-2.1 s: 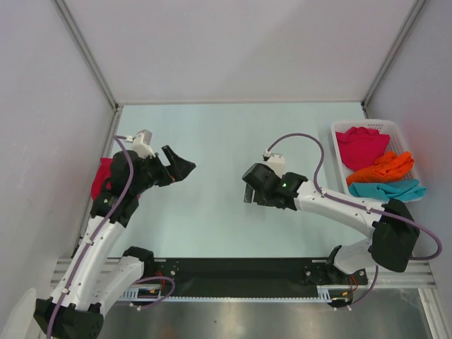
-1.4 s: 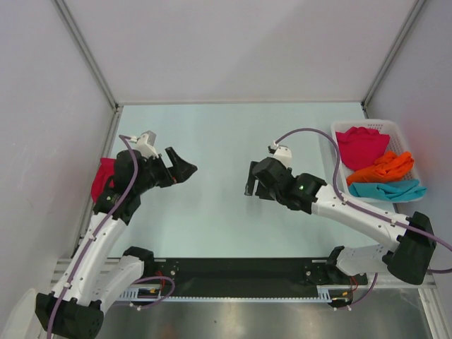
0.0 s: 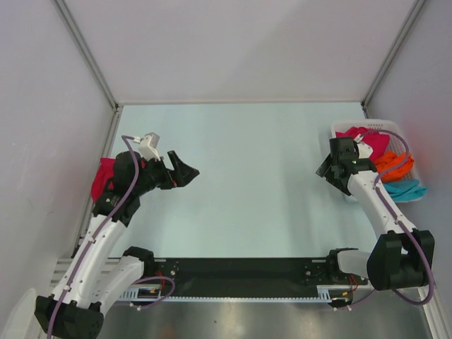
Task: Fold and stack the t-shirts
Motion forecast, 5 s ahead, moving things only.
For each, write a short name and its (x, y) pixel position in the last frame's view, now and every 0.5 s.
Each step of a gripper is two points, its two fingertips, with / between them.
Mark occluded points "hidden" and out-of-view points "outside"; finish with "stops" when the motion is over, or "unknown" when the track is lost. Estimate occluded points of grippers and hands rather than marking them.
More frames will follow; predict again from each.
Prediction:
white plastic basket: (376, 161) (376, 161) (375, 161) (374, 161) (345, 161) (290, 152) (275, 143) (308, 130) (293, 131) (253, 141) (252, 141)
orange t-shirt: (383, 169) (383, 169) (383, 169) (381, 169) (351, 168) (299, 157) (282, 147) (313, 135) (299, 135) (261, 143) (259, 147)
crimson t-shirt: (361, 147) (361, 147) (361, 146) (362, 147) (345, 145) (285, 137) (266, 129) (304, 118) (289, 119) (242, 129) (241, 129)
teal t-shirt: (388, 191) (387, 190) (387, 190) (383, 191) (345, 192) (301, 182) (287, 170) (314, 158) (301, 157) (268, 166) (265, 167)
robot's left gripper: (179, 173)/(197, 171) (180, 172)/(198, 170) (179, 170)/(198, 169) (171, 167)/(191, 167) (164, 169)/(185, 167) (165, 169)/(185, 167) (164, 172)/(184, 169) (164, 172)/(184, 170) (165, 172)/(185, 170) (168, 170)/(187, 168) (170, 172)/(189, 170)
robot's right gripper: (325, 176)/(343, 188) (338, 165)/(357, 176) (333, 173)/(351, 184) (335, 177)/(346, 183) (322, 174)/(323, 175) (252, 174)/(254, 174) (240, 168)/(242, 168) (302, 136)/(305, 137) (269, 148)/(272, 148) (228, 171)/(230, 170) (222, 164)/(228, 164)

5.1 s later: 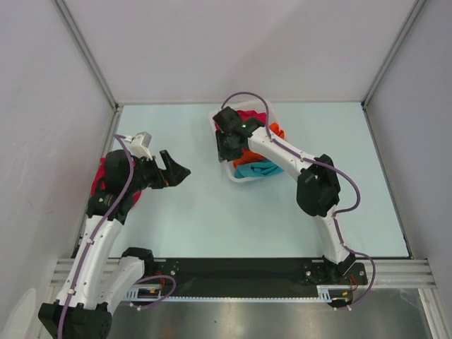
orange t-shirt: (258, 148) (258, 150) (257, 153) (256, 154) (255, 155) (253, 150) (248, 135) (226, 162) (220, 185) (215, 192) (215, 193)
robot's right gripper: (221, 161)/(227, 160) (233, 157)/(242, 156) (244, 145)/(255, 146) (251, 149)/(263, 150) (245, 158)/(258, 158) (241, 167)/(241, 167) (240, 127)/(240, 127) (217, 140)/(217, 140) (205, 172)/(205, 172) (213, 154)/(225, 152) (225, 155)/(237, 153)

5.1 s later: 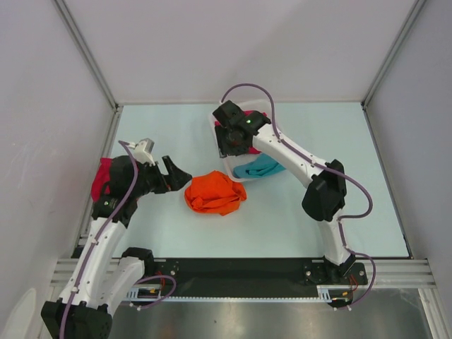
white plastic basket: (252, 141) (252, 141) (259, 137) (302, 129) (333, 132) (344, 134) (349, 135) stops
crimson t-shirt: (241, 129) (241, 129) (251, 126) (303, 118) (339, 121) (352, 123) (357, 124) stops
teal t-shirt: (263, 166) (263, 166) (268, 164) (301, 156) (327, 158) (336, 159) (340, 159) stops
robot's left gripper: (172, 178)/(190, 176) (175, 181)/(193, 178) (175, 181)/(193, 178) (174, 182)/(192, 179) (174, 182)/(192, 179) (173, 176)/(192, 173) (172, 162)/(189, 157) (157, 160)/(178, 155) (158, 163)/(178, 158) (162, 166)/(182, 162) (164, 166)/(184, 164)
robot's right gripper: (224, 156)/(236, 154) (220, 164)/(231, 162) (229, 167)/(231, 167) (269, 144)/(272, 144) (297, 140)/(300, 141) (308, 140)/(310, 141) (309, 140)/(312, 141) (313, 138)/(315, 139) (314, 138)/(317, 139) (310, 141)/(317, 144) (298, 113)/(308, 117)

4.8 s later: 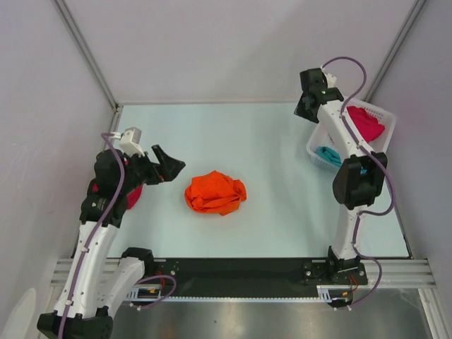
white plastic basket: (352, 136) (352, 136) (352, 136) (353, 129) (354, 123) (355, 116) (356, 116) (356, 116) (357, 117) (359, 121) (362, 121)
crimson t-shirt: (359, 124) (357, 128) (355, 129) (353, 121) (350, 113) (348, 106) (349, 107) (349, 107) (350, 108) (352, 110) (353, 111)
teal t-shirt: (341, 159) hidden hidden hidden hidden (359, 136) (362, 136) (366, 137) (368, 138) (373, 140) (376, 141)
robot's right gripper: (302, 116)/(312, 119) (303, 158)/(312, 162) (312, 178)/(320, 183) (319, 177)/(325, 182) (341, 177)/(346, 182) (353, 165)/(357, 169) (360, 160)/(365, 164) (321, 140)/(328, 145) (302, 147)/(308, 149) (320, 135)/(326, 138) (313, 139)/(320, 141)

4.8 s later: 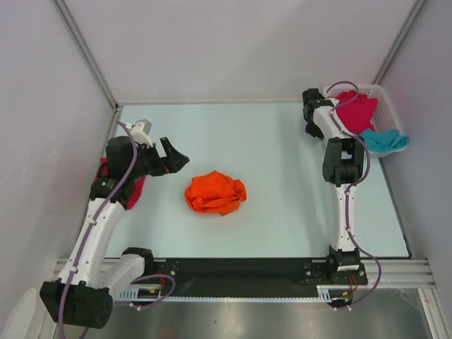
orange t-shirt: (215, 193) (215, 193) (216, 199) (219, 197) (188, 160) (188, 161) (192, 174) (197, 189) (194, 191) (199, 187) (202, 145)
robot's left gripper: (168, 161)/(187, 158) (170, 160)/(189, 157) (191, 202)/(206, 196) (206, 195)/(206, 195) (180, 129)/(180, 129) (178, 139)/(178, 139) (187, 157)/(187, 157) (191, 169)/(191, 169) (188, 167)/(188, 167) (186, 168)/(186, 168) (186, 124)/(186, 124)
robot's right gripper: (318, 137)/(324, 139) (268, 141)/(278, 143) (230, 200)/(241, 199) (230, 202)/(230, 202) (236, 173)/(236, 173) (250, 153)/(250, 153) (234, 152)/(243, 153) (209, 164)/(219, 164) (205, 174)/(209, 174) (217, 163)/(217, 163) (238, 98)/(238, 98)

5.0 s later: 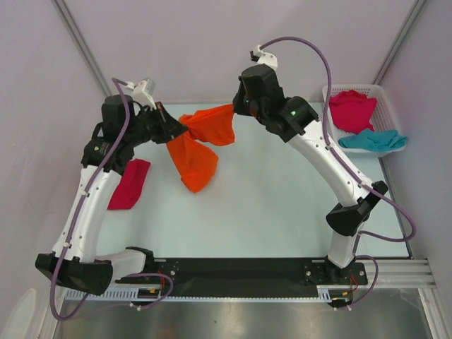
orange t-shirt: (200, 143) (224, 160) (238, 169) (240, 168) (243, 168) (246, 170) (248, 171) (242, 152) (253, 174) (258, 180) (244, 141)
robot's left gripper: (186, 127)/(186, 127) (177, 146)/(195, 142) (196, 192)/(210, 185) (204, 198)/(218, 190) (196, 197)/(211, 187) (184, 188)/(201, 178) (192, 182)/(192, 182) (186, 129)/(186, 129) (150, 127)/(150, 127) (160, 135)/(160, 135) (158, 102)/(158, 102)
robot's right gripper: (237, 100)/(237, 100) (260, 117)/(260, 117) (264, 114)/(264, 114) (267, 112)/(267, 112) (281, 113)/(281, 113) (280, 123)/(280, 123) (282, 126)/(282, 126) (286, 125)/(286, 125) (322, 136)/(322, 136) (317, 126)/(317, 126) (310, 75)/(310, 75)

